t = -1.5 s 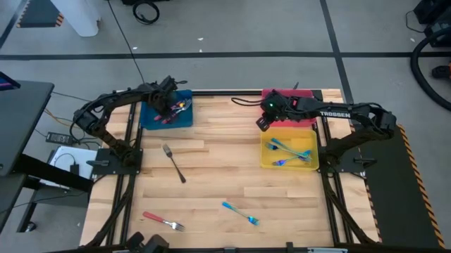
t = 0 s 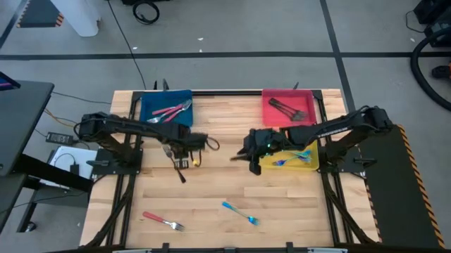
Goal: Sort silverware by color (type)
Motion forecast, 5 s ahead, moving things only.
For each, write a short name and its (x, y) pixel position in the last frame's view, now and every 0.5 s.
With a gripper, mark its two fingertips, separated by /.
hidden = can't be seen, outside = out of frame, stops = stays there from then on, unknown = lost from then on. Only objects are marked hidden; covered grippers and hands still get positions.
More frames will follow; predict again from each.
robot's left gripper: (183, 148)/(183, 153) (179, 167)/(179, 171) (176, 178)/(176, 183) (176, 184)/(175, 189) (177, 184)/(177, 189) (178, 183)/(177, 188) stops
robot's right gripper: (238, 159)/(238, 154) (234, 182)/(234, 178) (231, 208)/(231, 203) (239, 210)/(240, 205) (242, 212)/(243, 207) (244, 215)/(245, 211) (244, 217)/(246, 212) (245, 216)/(247, 212) (246, 209)/(248, 205) (246, 210)/(247, 205) (246, 205)/(246, 204)

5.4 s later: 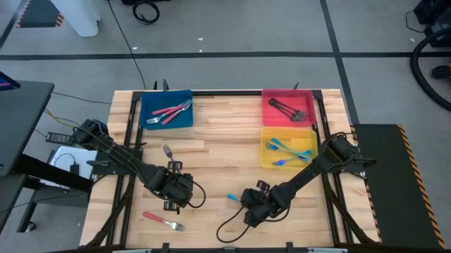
iridescent blue fork: (245, 204) hidden (296, 153) stops
dark metal fork: (174, 163) (174, 163) (174, 163) (174, 163) (174, 163) (174, 163) (174, 163) (174, 163) (174, 163) (178, 162) (187, 158)
robot's left gripper: (181, 184)/(181, 189) (181, 184)/(181, 189) (181, 184)/(181, 189) (182, 185)/(182, 190) (178, 183)/(178, 187) (169, 174)/(168, 178) (174, 163)/(173, 167) (176, 160)/(174, 164) (176, 159)/(175, 163) (176, 160)/(175, 162) (180, 161)/(180, 161)
robot's right gripper: (247, 205)/(248, 204) (271, 175)/(271, 174) (299, 154)/(299, 154) (296, 154)/(298, 152) (293, 155)/(296, 153) (269, 156)/(273, 154) (254, 160)/(257, 157) (254, 161)/(257, 157) (254, 161)/(257, 157) (254, 161)/(257, 157) (250, 153)/(253, 149)

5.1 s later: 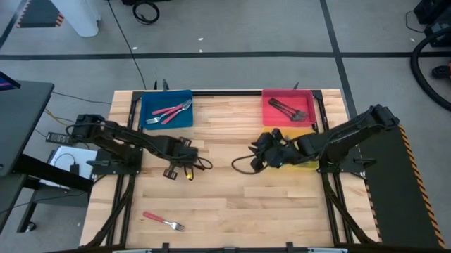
dark metal fork: (189, 157) (202, 142) (211, 127) (211, 113) (208, 103) (212, 99) (220, 95) (222, 95) (223, 95) (224, 96) hidden
robot's left gripper: (184, 161)/(184, 161) (201, 147)/(201, 147) (216, 128)/(216, 128) (214, 109)/(214, 110) (210, 102)/(210, 102) (213, 97)/(213, 98) (222, 94)/(222, 94) (223, 94)/(224, 94) (223, 95)/(224, 95) (224, 96)/(224, 96) (222, 96)/(224, 99)
robot's right gripper: (249, 149)/(252, 145) (252, 134)/(255, 130) (255, 123)/(257, 118) (261, 99)/(264, 95) (268, 87)/(271, 83) (247, 85)/(252, 80) (227, 96)/(231, 90) (223, 92)/(227, 86) (218, 91)/(221, 86) (220, 89)/(220, 89) (239, 84)/(239, 83)

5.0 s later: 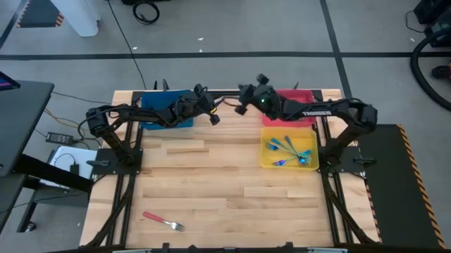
robot's left gripper: (222, 96)/(224, 99) (222, 97)/(224, 101) (220, 97)/(222, 101) (215, 105)/(217, 109) (197, 131)/(198, 135) (188, 177)/(188, 182) (179, 198)/(179, 202) (174, 212)/(174, 216) (168, 220)/(169, 224) stops
robot's right gripper: (239, 84)/(239, 83) (269, 93)/(269, 93) (280, 99)/(281, 97) (281, 102)/(283, 99) (275, 105)/(278, 102) (265, 106)/(268, 103) (264, 121)/(266, 117) (261, 127)/(264, 123) stops

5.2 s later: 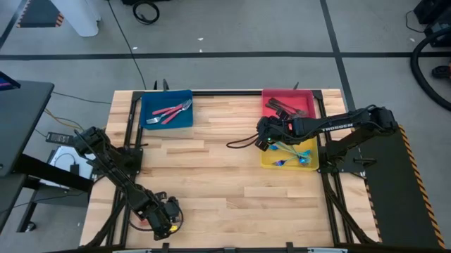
pink-handled fork: (161, 224) (162, 222) hidden hidden hidden hidden hidden (170, 109) stops
robot's left gripper: (168, 217)/(168, 219) (171, 215)/(171, 215) (179, 203)/(179, 204) (181, 181)/(181, 181) (180, 150)/(180, 150) (176, 112)/(176, 112) (172, 104)/(172, 104) (175, 108)/(175, 108) (177, 102)/(179, 105) (176, 91)/(179, 94) (170, 95)/(173, 98)
robot's right gripper: (261, 128)/(263, 124) (260, 128)/(263, 124) (260, 128)/(263, 124) (260, 128)/(263, 124) (260, 129)/(263, 125) (260, 129)/(262, 125) (260, 126)/(262, 122) (260, 123)/(261, 119) (256, 112)/(257, 107) (260, 96)/(262, 92) (279, 97)/(282, 93)

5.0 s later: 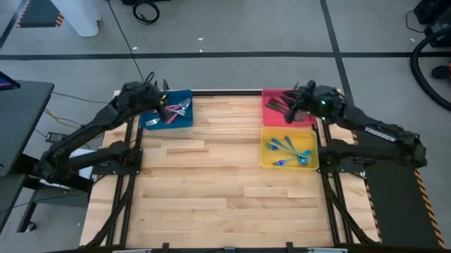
robot's left gripper: (170, 95)/(173, 98) (171, 106)/(173, 109) (175, 115)/(176, 118) (178, 122)/(179, 125) (179, 125)/(180, 129) (179, 126)/(180, 129) (179, 125)/(180, 128) (178, 134)/(178, 138) (172, 138)/(171, 143) stops
robot's right gripper: (279, 97)/(282, 93) (282, 108)/(285, 105) (279, 118)/(281, 115) (278, 124)/(280, 121) (278, 128)/(279, 125) (278, 128)/(280, 125) (278, 129)/(279, 125) (282, 126)/(283, 123) (282, 130)/(283, 126) stops

